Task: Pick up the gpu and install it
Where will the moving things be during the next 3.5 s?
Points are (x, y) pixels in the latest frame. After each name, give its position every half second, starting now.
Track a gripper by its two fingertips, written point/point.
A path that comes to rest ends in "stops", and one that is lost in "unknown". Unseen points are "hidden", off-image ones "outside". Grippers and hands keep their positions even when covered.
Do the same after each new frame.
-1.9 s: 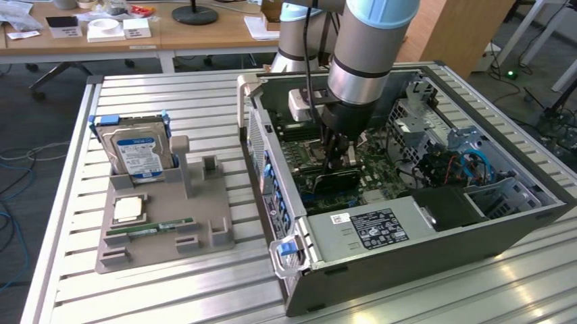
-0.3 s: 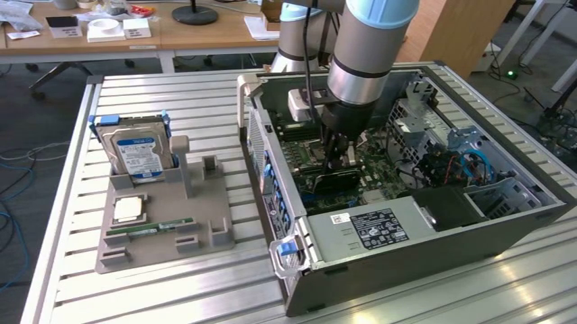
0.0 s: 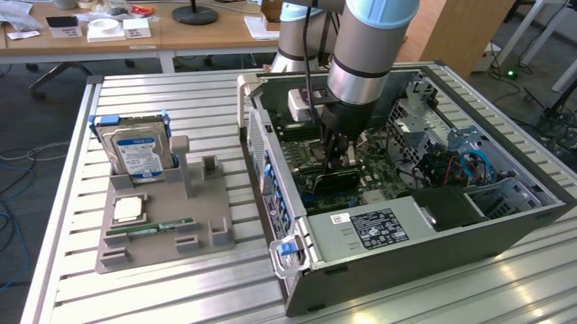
gripper: (327, 172)/(327, 172) (327, 171)/(327, 171) (328, 170)/(328, 170) (329, 167)/(329, 167) (330, 161)/(330, 161) (332, 154)/(332, 154) stops

